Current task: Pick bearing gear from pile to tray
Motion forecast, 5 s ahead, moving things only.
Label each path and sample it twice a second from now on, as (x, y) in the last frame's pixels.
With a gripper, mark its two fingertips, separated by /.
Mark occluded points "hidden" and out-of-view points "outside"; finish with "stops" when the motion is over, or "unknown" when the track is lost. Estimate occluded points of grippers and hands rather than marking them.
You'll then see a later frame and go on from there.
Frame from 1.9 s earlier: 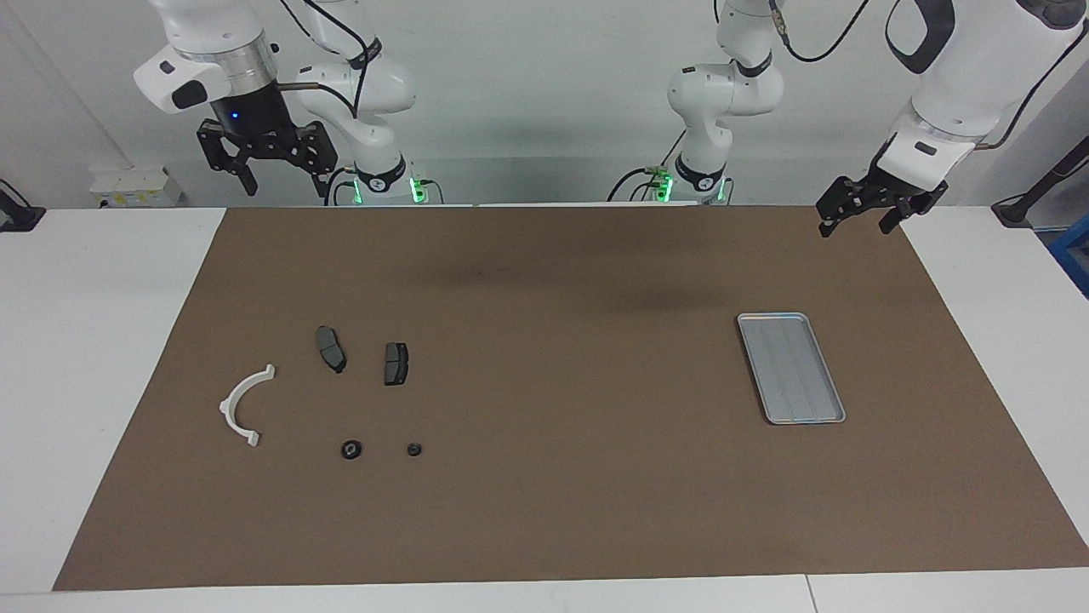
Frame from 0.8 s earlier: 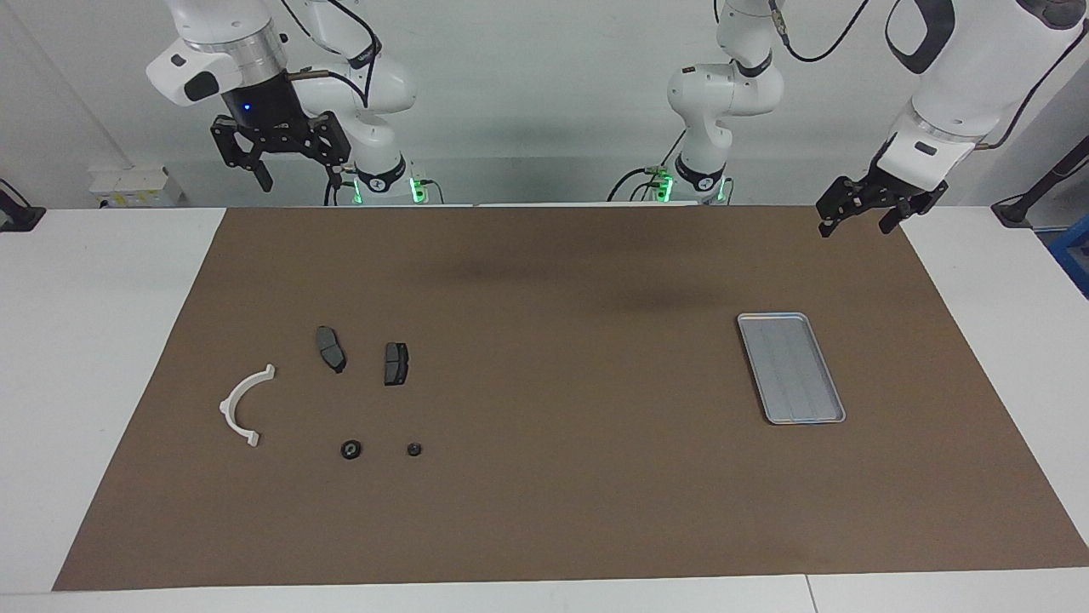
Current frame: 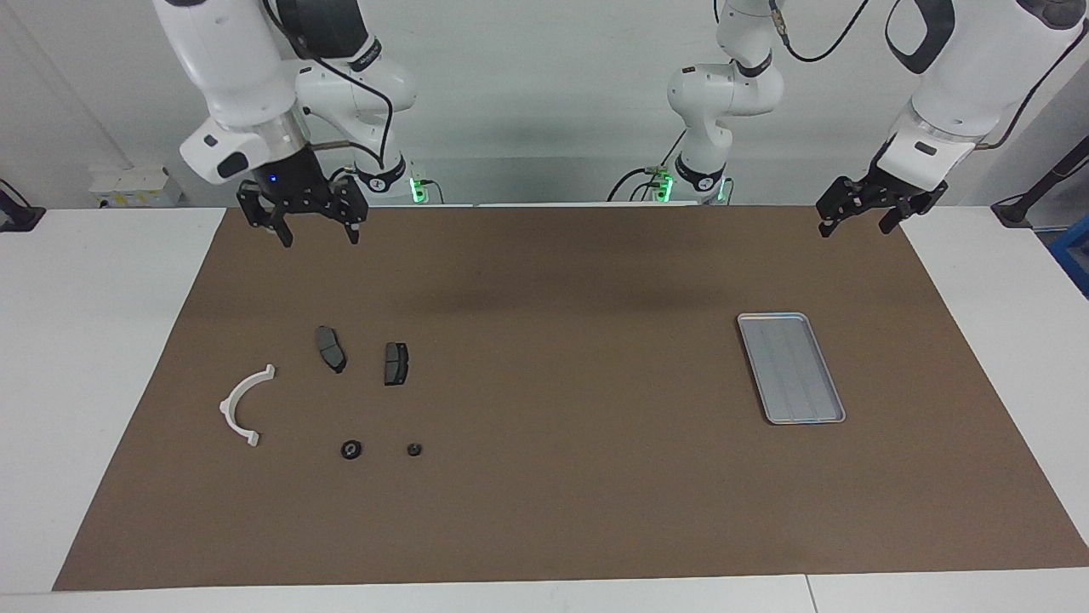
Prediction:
small black bearing gear: (413, 450) (413, 450) (413, 450) (413, 450) (413, 450) (413, 450) (417, 453) (420, 381) (476, 310) (608, 281) (625, 337)
robot's right gripper: (316, 300)/(374, 297) (358, 389)/(410, 390) (373, 432)/(423, 435) (381, 442)/(431, 449) (387, 451)/(428, 459) (399, 454)/(424, 459) (409, 456)/(421, 459) (389, 399)/(402, 401) (496, 283)/(509, 287) (599, 273)/(611, 277) (614, 339)/(624, 344)

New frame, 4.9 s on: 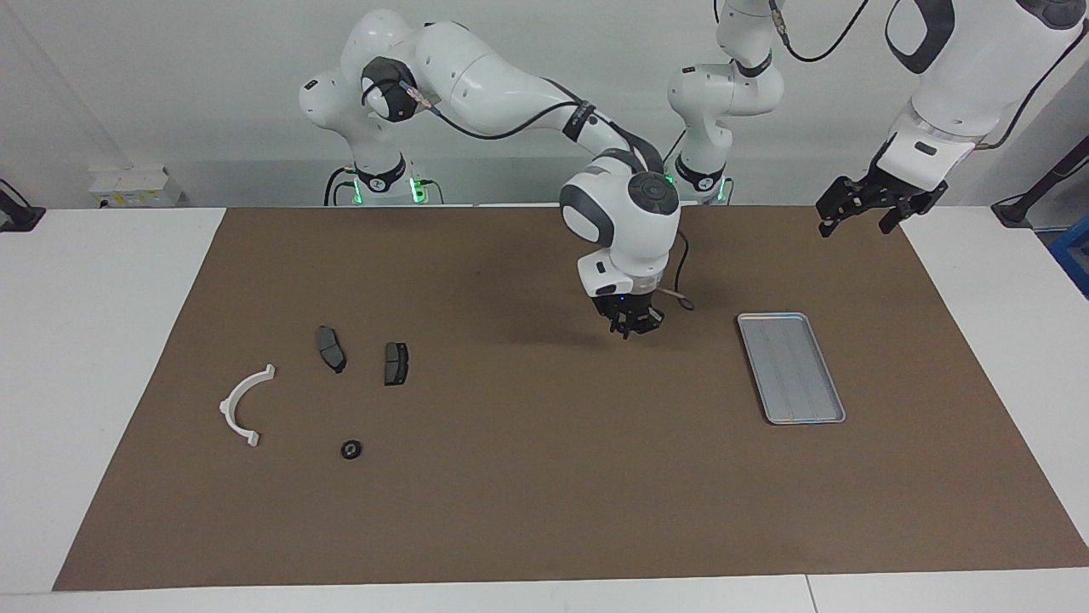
small black bearing gear: (626, 334) (617, 353) (609, 351) (608, 350) (607, 349) (607, 349) (607, 349) (607, 349) (633, 343) (740, 332) (776, 335)
large black bearing gear: (351, 450) (351, 450) (351, 450) (351, 450) (351, 450) (351, 450) (351, 450) (351, 450) (351, 450) (353, 438) (455, 337)
robot's left gripper: (828, 232)/(883, 228) (828, 232)/(883, 228) (828, 232)/(883, 228) (800, 245)/(852, 238) (641, 326)/(686, 314) (601, 363)/(640, 348) (586, 358)/(625, 343) (593, 357)/(619, 346) (617, 348)/(627, 344) (767, 331)/(778, 330) (773, 340)/(783, 339)
robot's right gripper: (614, 331)/(624, 336) (607, 354)/(617, 359) (583, 349)/(604, 361) (427, 333)/(483, 347) (306, 390)/(360, 399) (314, 423)/(363, 432) (319, 443)/(367, 451) (326, 447)/(369, 455) (339, 452)/(357, 455) (340, 438)/(358, 442) (422, 331)/(442, 335)

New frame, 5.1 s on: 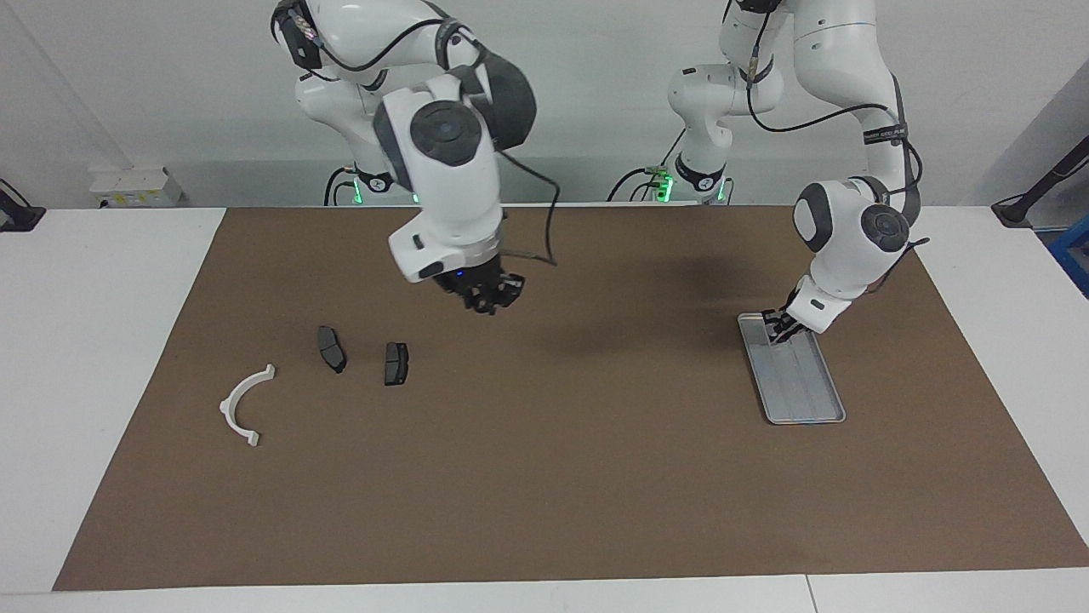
large black bearing gear: (488, 305) (592, 319) (601, 365) (594, 366) (594, 366) (594, 366) (594, 366) (594, 366) (602, 366) (752, 365) (802, 370)
robot's left gripper: (773, 340)/(784, 339) (775, 340)/(786, 340) (765, 340)/(797, 338) (742, 345)/(784, 337) (677, 344)/(717, 331) (579, 365)/(618, 348) (583, 375)/(617, 359) (580, 374)/(609, 362) (603, 370)/(617, 363) (758, 368)/(774, 364) (792, 376)/(808, 374)
robot's right gripper: (469, 306)/(489, 312) (584, 325)/(601, 332) (590, 367)/(604, 374) (568, 357)/(600, 375) (493, 357)/(540, 379) (438, 361)/(488, 379) (351, 376)/(407, 382) (272, 296)/(335, 290) (247, 212)/(313, 206) (243, 214)/(308, 208) (234, 216)/(300, 212)

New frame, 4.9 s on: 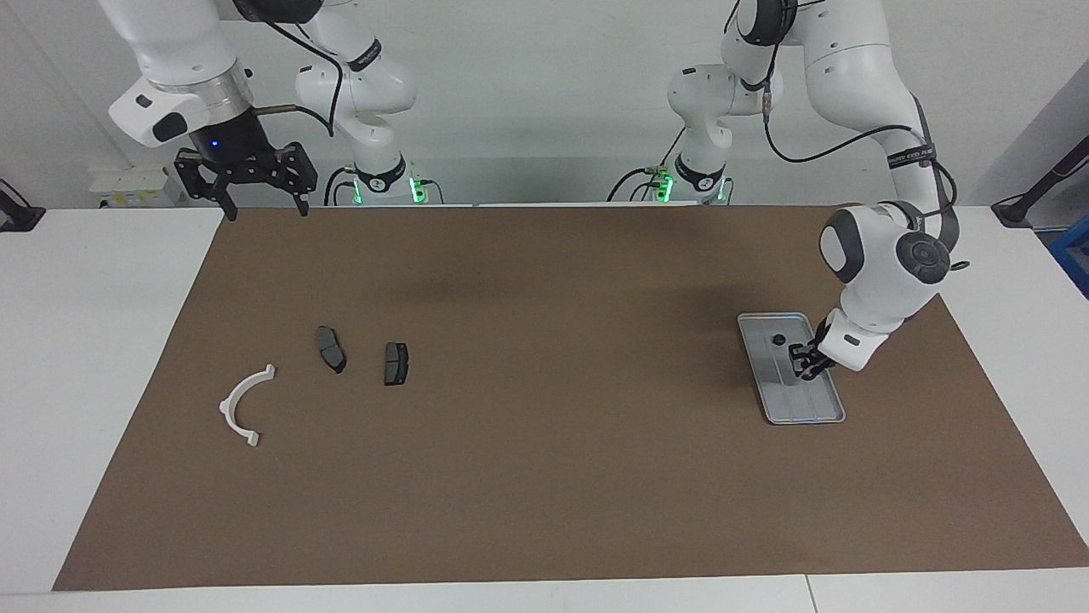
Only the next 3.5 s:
robot's left gripper: (797, 374)/(813, 372) (786, 382)/(802, 380) (783, 378)/(812, 375) (826, 273)/(876, 267) (828, 236)/(878, 230) (831, 236)/(882, 231) (836, 234)/(889, 229) (813, 233)/(869, 231)

